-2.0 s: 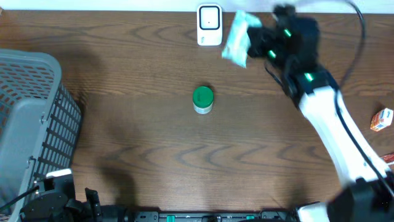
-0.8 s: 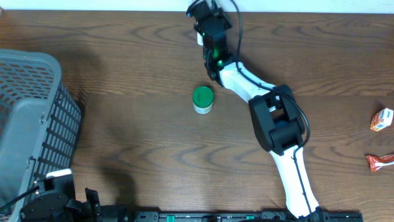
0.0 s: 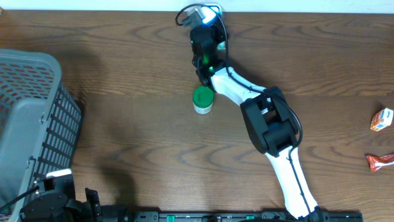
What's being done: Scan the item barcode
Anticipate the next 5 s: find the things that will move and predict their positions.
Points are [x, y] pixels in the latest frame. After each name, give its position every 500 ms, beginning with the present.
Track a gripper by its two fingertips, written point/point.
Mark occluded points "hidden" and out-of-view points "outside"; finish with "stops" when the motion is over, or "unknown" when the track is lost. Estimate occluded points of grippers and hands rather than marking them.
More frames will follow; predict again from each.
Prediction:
light blue wipes packet: [214, 30] [230, 55] [230, 55] [230, 55] [234, 59] [262, 68] [299, 76] [299, 76] [299, 76] [299, 76] [324, 85]
robot's right gripper: [223, 15]/[223, 15] [286, 37]/[292, 32] [242, 57]/[270, 54] [222, 53]/[247, 59] [227, 53]/[241, 57] [264, 65]/[277, 69] [364, 81]/[377, 90] [301, 60]/[326, 74] [287, 64]/[313, 74] [290, 74]/[309, 80] [318, 83]/[325, 85]

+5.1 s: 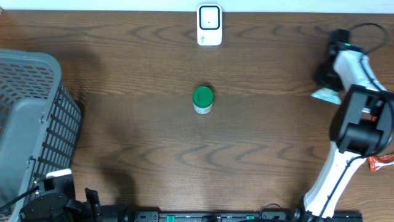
light blue wipes packet: [330, 87] [374, 108] hidden [376, 107] stops
small orange and white box: [382, 120] hidden hidden [391, 136] stops
robot's right gripper: [333, 85]/[341, 88] [370, 90]/outside [290, 28]/[315, 40] [210, 69]/[228, 95] [200, 73]/[209, 101] [192, 77]/[203, 103] [201, 79]/[215, 103] [196, 76]/[212, 99] [201, 82]/[220, 104] [197, 87]/[218, 107] [203, 97]/[216, 108]

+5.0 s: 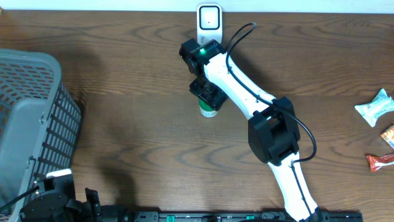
white jar with green lid: [209, 103] [224, 104] [224, 104] [224, 104] [225, 105] [231, 110] [236, 116] [236, 116] stops
robot's right gripper: [203, 97]/[216, 108] [213, 106]/[236, 100] [219, 95]/[250, 91] [221, 91]/[240, 112] [220, 98]/[233, 118] [222, 104]/[239, 109] [222, 107]/[246, 93] [221, 98]/[250, 99] [223, 119]/[248, 117] [228, 125]/[246, 124] [221, 116]/[240, 116]

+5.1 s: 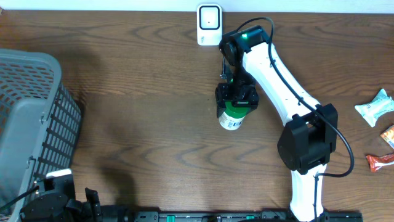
white jar with green lid: [234, 114] [224, 88] hidden hidden hidden hidden [303, 43] [352, 72] [365, 83] [371, 82] [371, 82]
robot's right gripper: [220, 116]/[240, 116] [209, 57]/[227, 54] outside outside [201, 5]/[218, 3] [216, 21]/[234, 18] [309, 39]/[329, 42] [348, 66]/[367, 74] [360, 77]/[385, 92] outside [378, 122]/outside

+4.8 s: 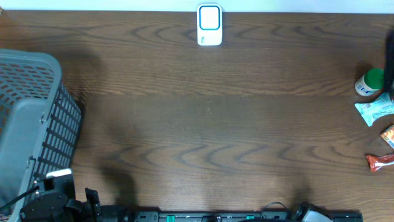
robot's right gripper: outside [371, 202]/outside outside outside [351, 182]/outside [311, 125]/[361, 122] [289, 120]/[328, 117] [282, 127]/[318, 123] stops

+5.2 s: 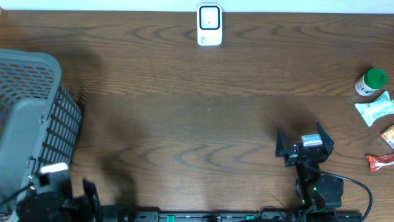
robot's left gripper: [39, 190]/[83, 179] [55, 127]/[96, 120] [84, 124]/[118, 120] [89, 129]/[120, 124] [88, 130]/[119, 125] [92, 129]/[123, 125] stops

